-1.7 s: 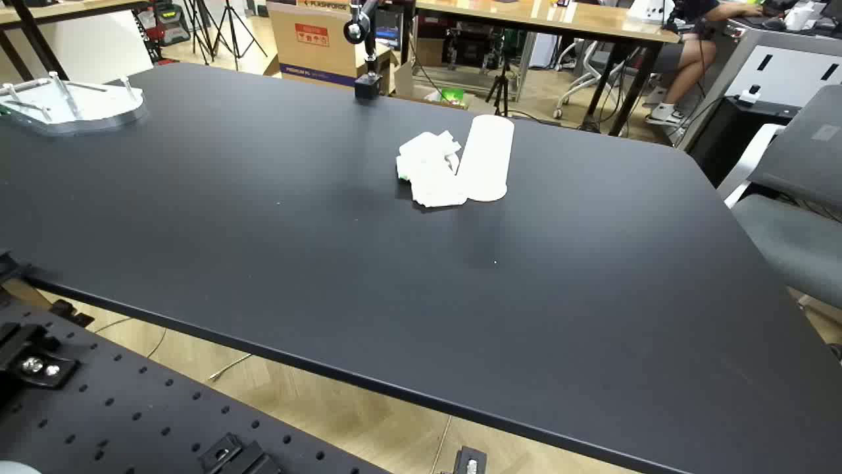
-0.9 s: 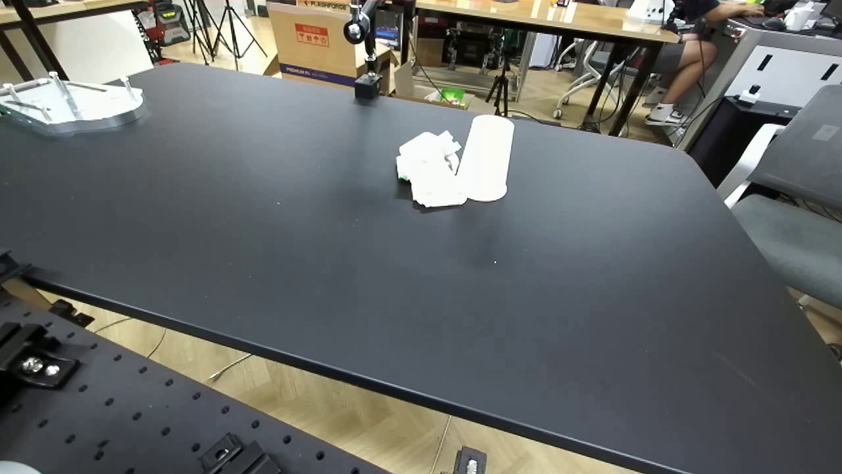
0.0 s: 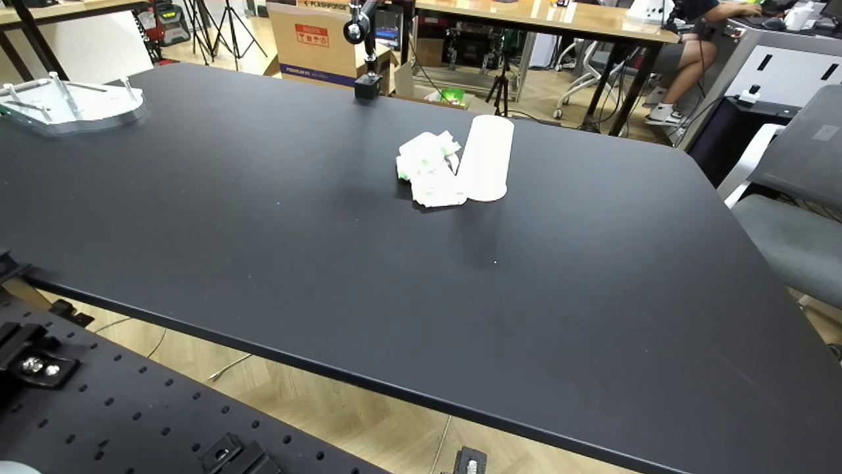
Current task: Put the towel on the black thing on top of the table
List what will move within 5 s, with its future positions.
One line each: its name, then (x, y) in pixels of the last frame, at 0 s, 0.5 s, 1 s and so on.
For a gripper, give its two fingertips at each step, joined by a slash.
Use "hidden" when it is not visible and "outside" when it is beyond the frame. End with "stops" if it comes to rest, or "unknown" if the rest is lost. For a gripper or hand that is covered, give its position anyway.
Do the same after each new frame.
gripper: outside outside (454, 32)/(377, 41) (486, 80)/(417, 88) (431, 106)/(371, 101) (430, 107)/(370, 102) (469, 111)/(410, 116) (485, 141)/(427, 146) (472, 138)/(416, 143) (454, 97)/(401, 110) (445, 101)/(393, 112)

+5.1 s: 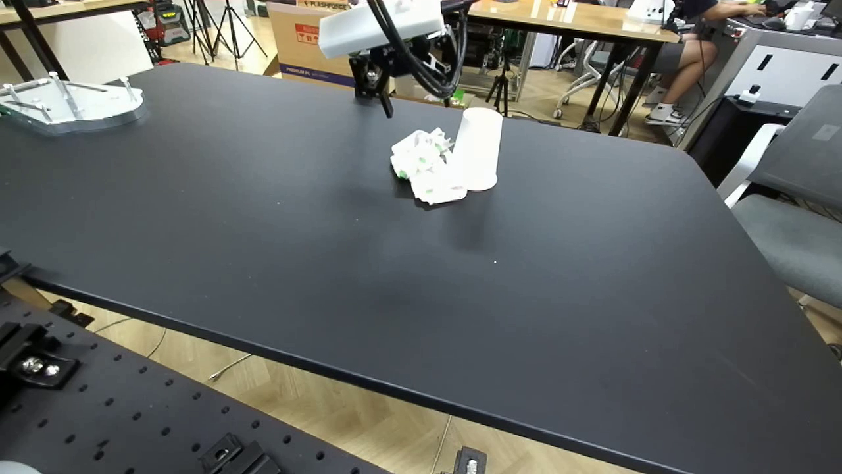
white towel with green pattern: (428, 166) (428, 166) (428, 166) (429, 166) (433, 167) (437, 167) (431, 149) (415, 106) (398, 69) (381, 33) (375, 16)
gripper: (446, 105)/(393, 116) (442, 148)/(390, 151) (433, 175)/(382, 173) (435, 173)/(384, 172) (435, 177)/(404, 177) (422, 178)/(417, 178) (414, 144)/(412, 144) (413, 58)/(411, 58) outside outside outside

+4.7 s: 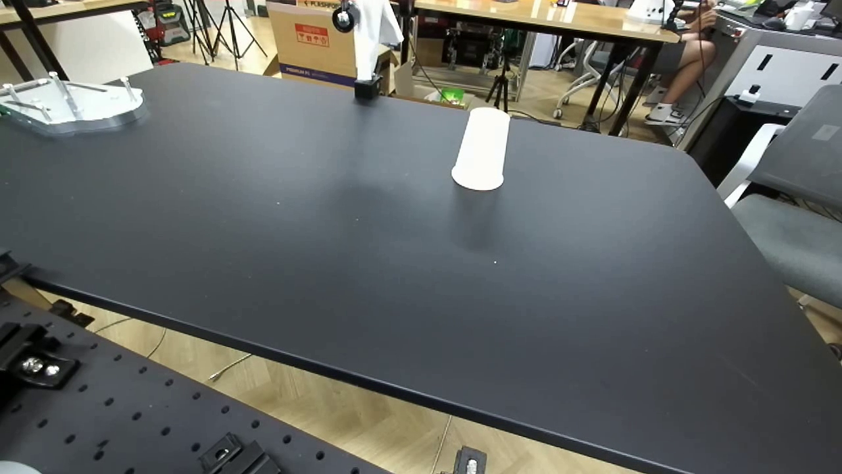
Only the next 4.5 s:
white towel with green pattern: (375, 21) (375, 14) (375, 7) (374, 2) (359, 25) (357, 38) (367, 33) (355, 26) stops

